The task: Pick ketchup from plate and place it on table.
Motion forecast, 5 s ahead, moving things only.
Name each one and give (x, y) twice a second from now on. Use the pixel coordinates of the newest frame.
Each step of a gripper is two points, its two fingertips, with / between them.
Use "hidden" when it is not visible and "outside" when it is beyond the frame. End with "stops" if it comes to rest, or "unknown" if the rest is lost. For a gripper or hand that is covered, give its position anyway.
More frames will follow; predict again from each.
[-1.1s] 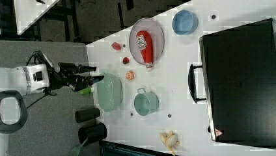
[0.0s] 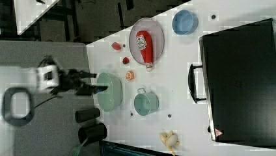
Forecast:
red ketchup bottle: (145, 47) (145, 47) (145, 47) (144, 46) (144, 45) (143, 44) (141, 45) (137, 55) (133, 66) (138, 77) (152, 85)
black robot gripper: (97, 75)/(108, 87) (122, 70)/(130, 76) (139, 65)/(144, 66) (142, 58)/(148, 59) (145, 52)/(151, 52) (147, 47)/(152, 47) (145, 49)/(151, 49) (142, 61)/(147, 61) (138, 72)/(144, 73) (142, 83)/(148, 85) (151, 89)/(158, 92)

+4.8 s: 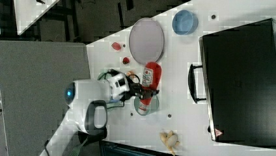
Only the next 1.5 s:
red ketchup bottle: (150, 85) (156, 86) (162, 88) (168, 89)
black robot gripper: (153, 90)/(159, 92) (149, 88)/(157, 92) (145, 85)/(156, 92) (141, 82)/(154, 91)

